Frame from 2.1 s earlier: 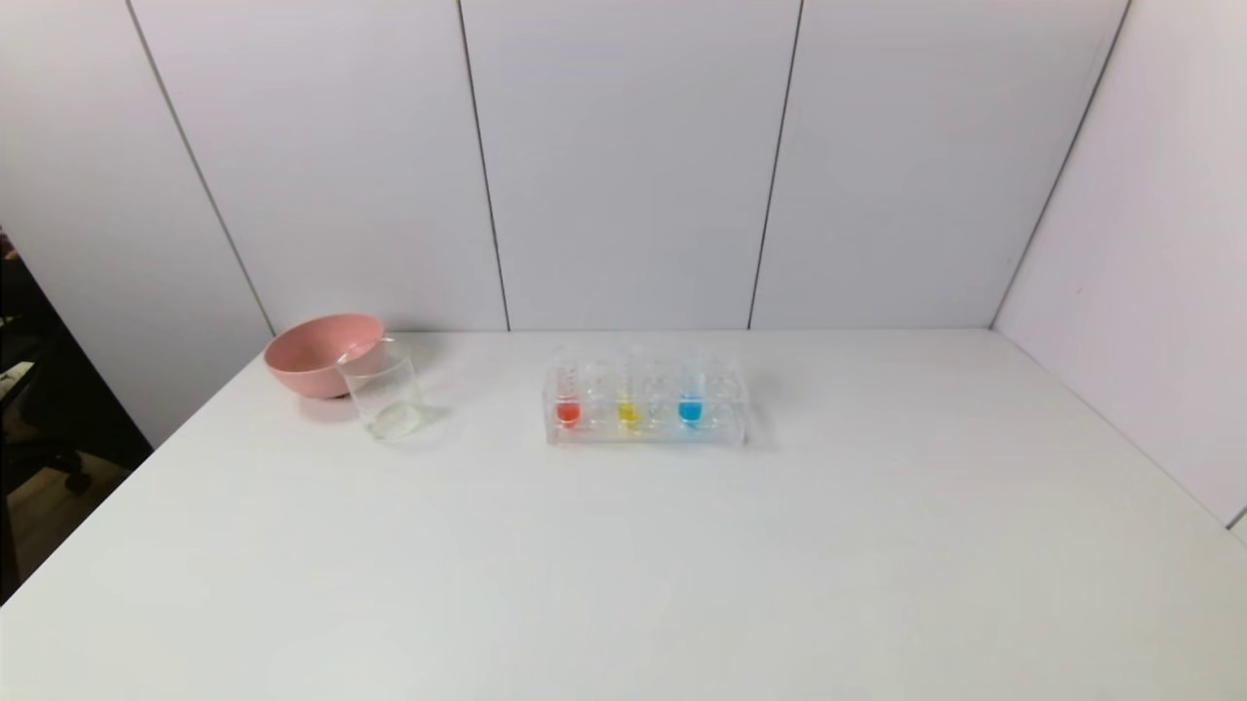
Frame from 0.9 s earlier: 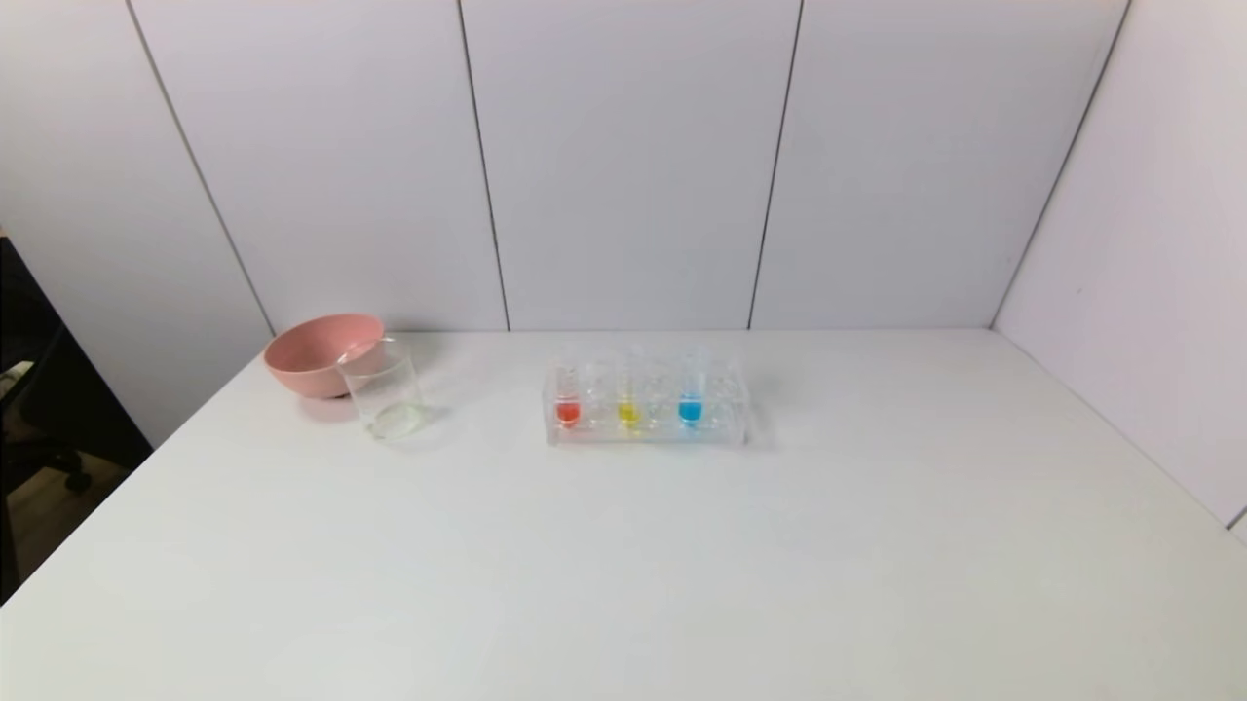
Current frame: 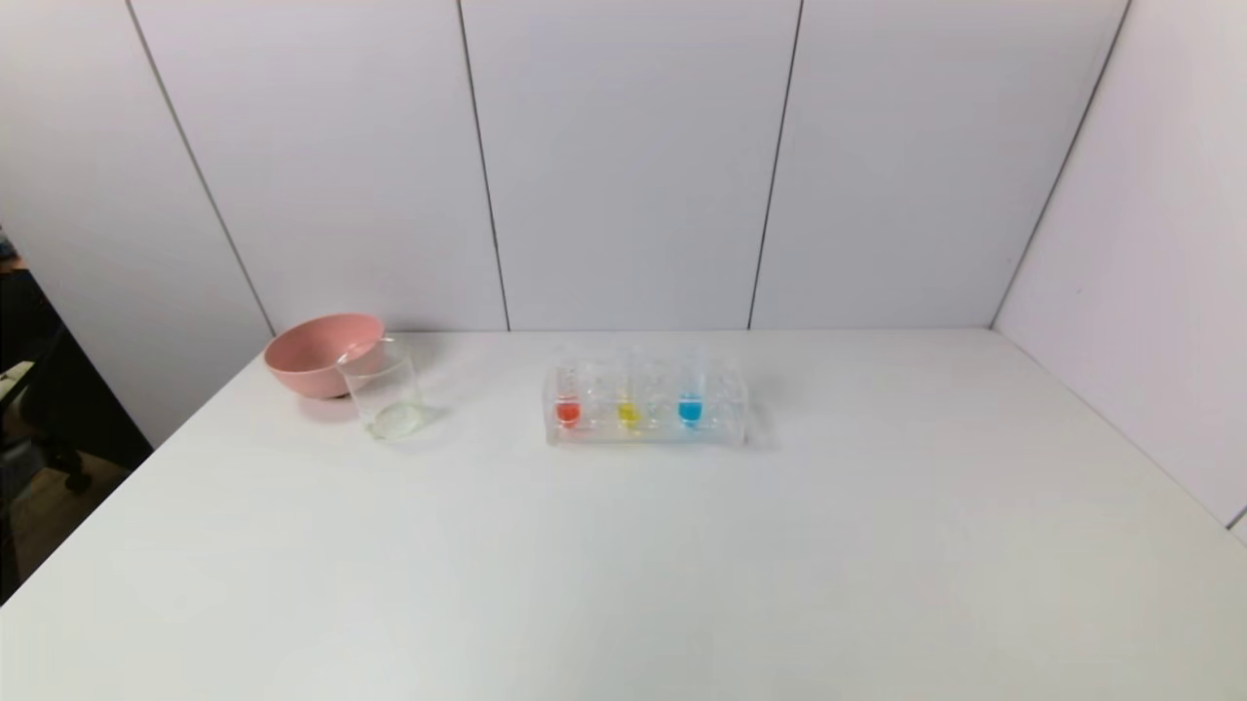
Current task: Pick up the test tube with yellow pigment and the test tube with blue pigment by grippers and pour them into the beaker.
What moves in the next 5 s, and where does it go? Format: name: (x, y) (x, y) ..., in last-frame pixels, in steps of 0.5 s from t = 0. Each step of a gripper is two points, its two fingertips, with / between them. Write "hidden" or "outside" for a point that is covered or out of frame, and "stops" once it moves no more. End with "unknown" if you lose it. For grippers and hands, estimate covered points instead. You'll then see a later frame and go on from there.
robot's left gripper: outside/(22, 486) (178, 300)/(294, 299) (434, 294)/(537, 290) (555, 346)/(656, 346) (585, 377)/(677, 380) (579, 377)/(663, 378) (570, 371)/(648, 370) (565, 367)/(640, 364) (558, 365)/(629, 364) (560, 364)/(624, 363) (580, 365)/(604, 364)

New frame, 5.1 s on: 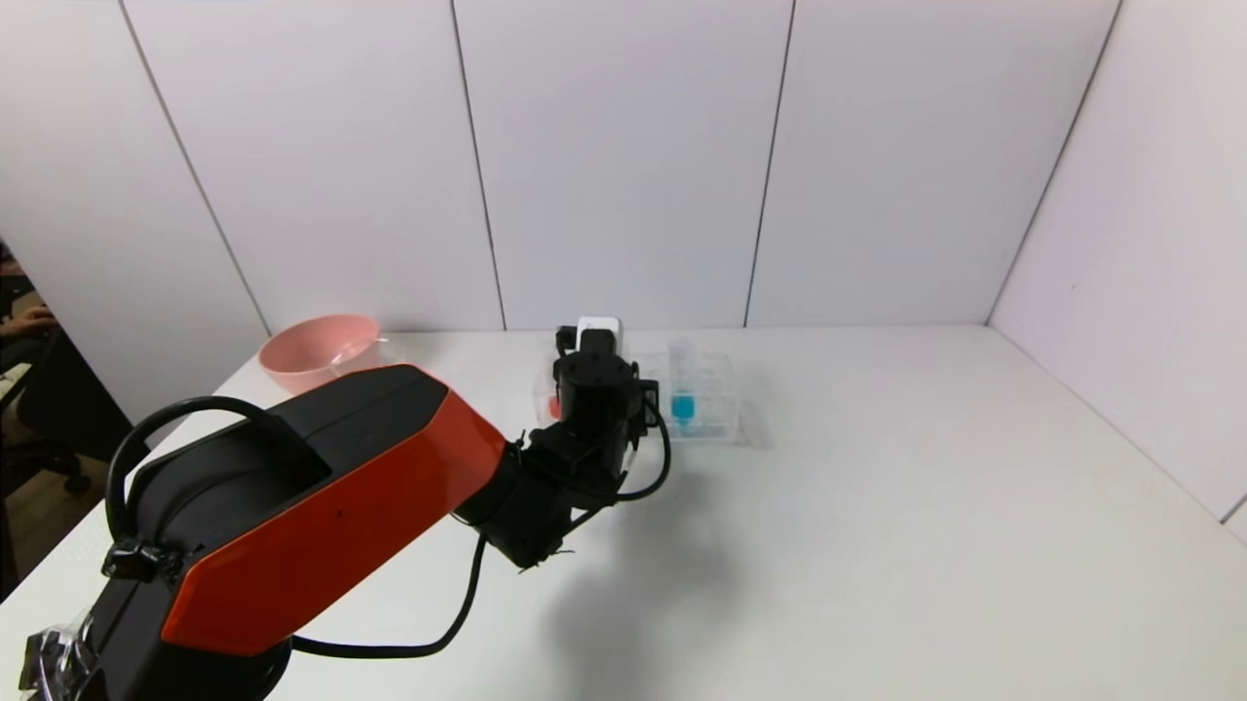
test tube with yellow pigment: hidden hidden hidden hidden hidden hidden hidden (433, 230) (320, 230) (212, 237) (176, 255)
robot's left gripper: (582, 365)/(602, 365) (582, 365)/(600, 365) (583, 358)/(602, 357) (583, 331)/(603, 331) (594, 313)/(614, 314) (602, 293)/(624, 295) (576, 259)/(600, 261) (455, 211)/(480, 211) (299, 212)/(324, 211) (197, 217)/(223, 215) (168, 235)/(192, 234)

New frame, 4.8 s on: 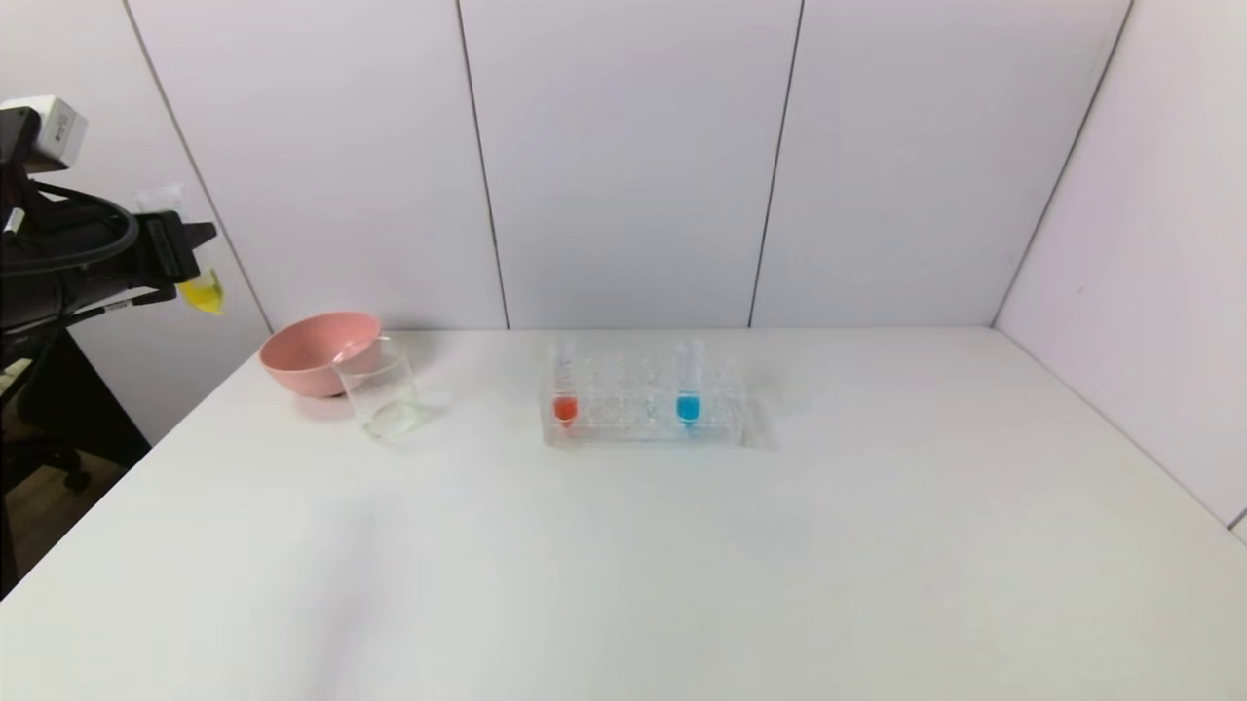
test tube with yellow pigment: (187, 251) (160, 260) (179, 284) (201, 308) (220, 301) (229, 294) (232, 313) (238, 331) (248, 342) (262, 341) (272, 341)
robot's left gripper: (179, 234)/(204, 232) (156, 244)/(180, 244) (162, 255)/(185, 259) (212, 288)/(230, 296) (239, 289)/(253, 302) (246, 270)/(254, 288) (241, 314)/(243, 333) (251, 331)/(252, 350) (268, 334)/(269, 353) (287, 330)/(287, 349) (299, 335)/(299, 353)

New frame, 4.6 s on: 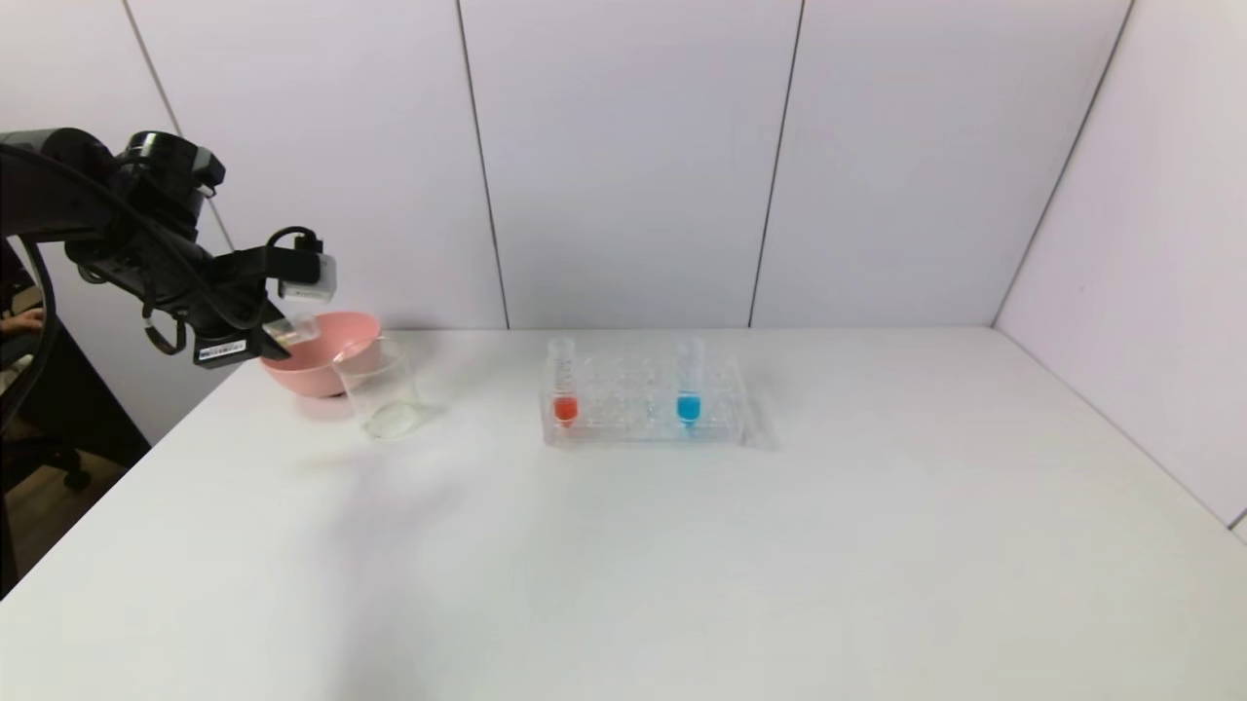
test tube with yellow pigment: (265, 341) (273, 341) (282, 342) (291, 343) (302, 342) (313, 341) (321, 339) (327, 337) (327, 337) (329, 334) (324, 322)
robot's left gripper: (288, 331)/(288, 350) (301, 336)/(301, 354) (307, 336)/(307, 354) (306, 337)/(306, 355) (316, 335)/(314, 354) (318, 335)/(316, 354) (319, 334)/(317, 352) (323, 330)/(320, 348) (319, 329)/(316, 348) (317, 328)/(313, 346) (336, 313)/(340, 330)

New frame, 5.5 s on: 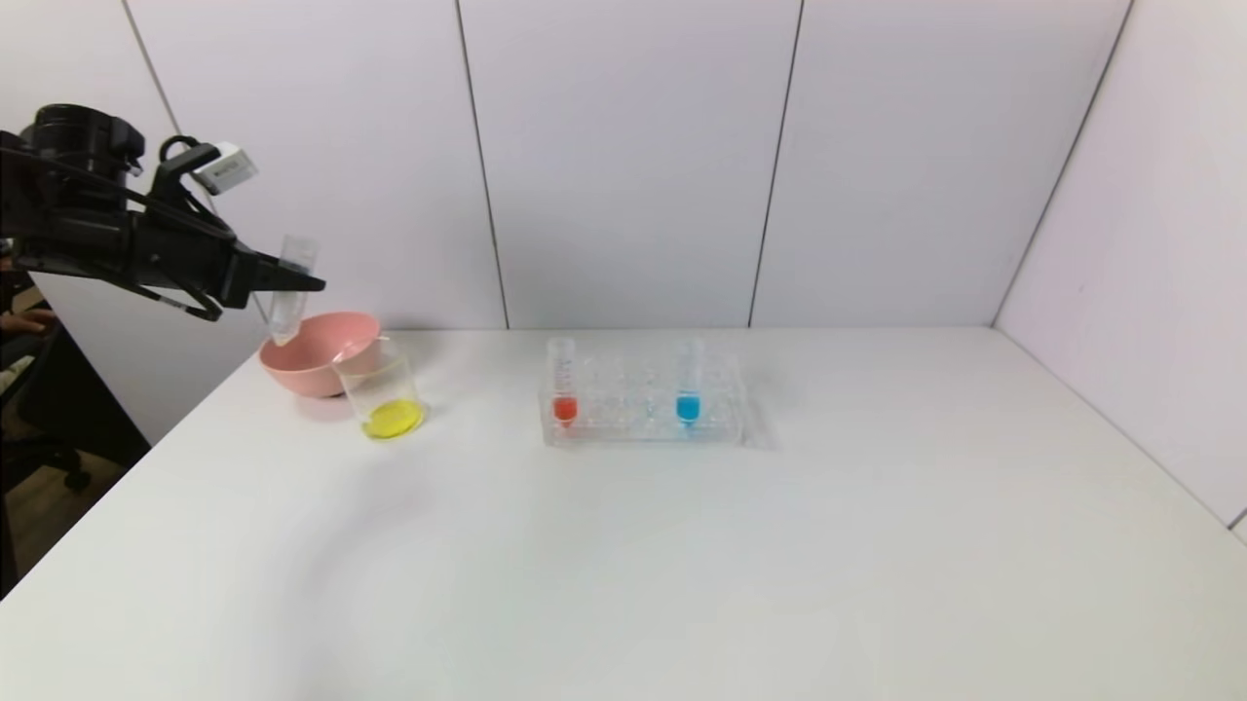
test tube with yellow pigment: (290, 288) (265, 288) (302, 319) (331, 346) (342, 356) stops
robot's left gripper: (303, 275)/(313, 281) (281, 269)/(289, 273) (309, 303)/(317, 307) (303, 305)/(326, 317) (290, 270)/(324, 288) (318, 170)/(362, 170) (371, 92)/(468, 95) (519, 165)/(638, 179) (616, 269)/(727, 271) (621, 340)/(717, 321) (629, 374)/(720, 357)

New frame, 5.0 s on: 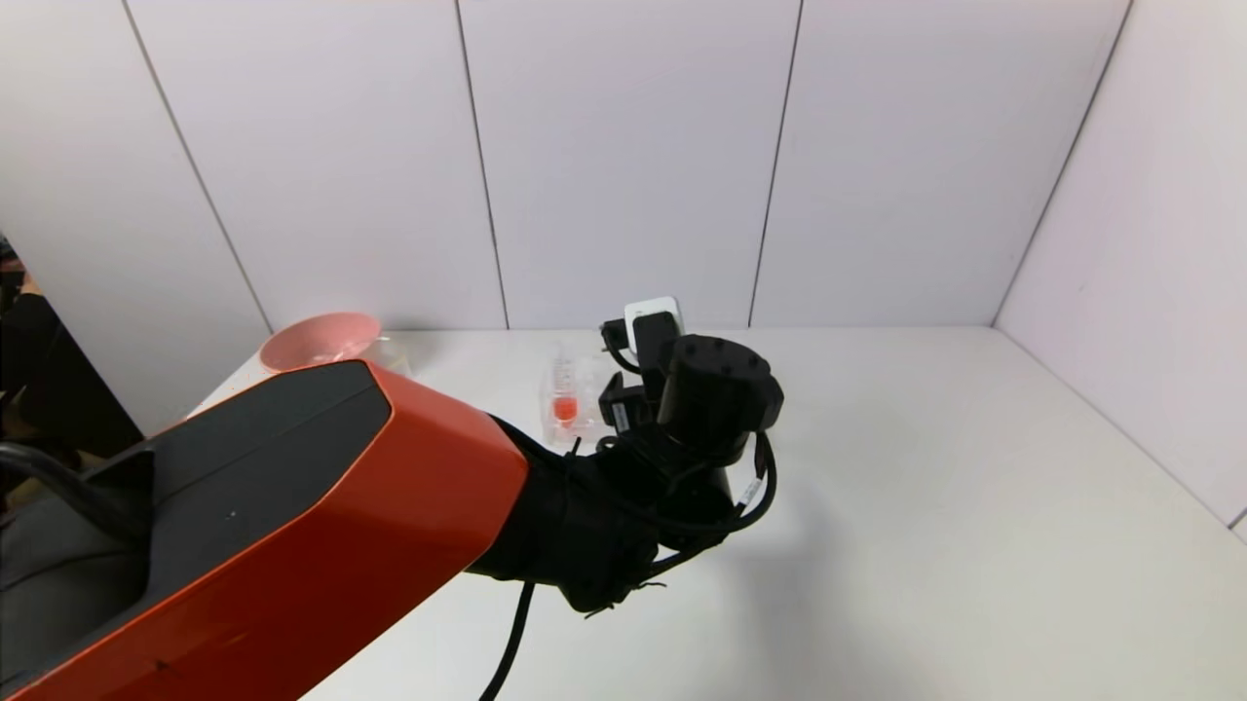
robot's left gripper: (629, 374)/(720, 357) (652, 382)/(743, 369) (652, 376)/(739, 373) (651, 376)/(734, 375) (652, 377)/(733, 376) (663, 378)/(722, 377) (685, 372)/(703, 372) (686, 373)/(703, 373) (691, 361)/(709, 361) (711, 336)/(730, 336) (715, 315)/(735, 316)

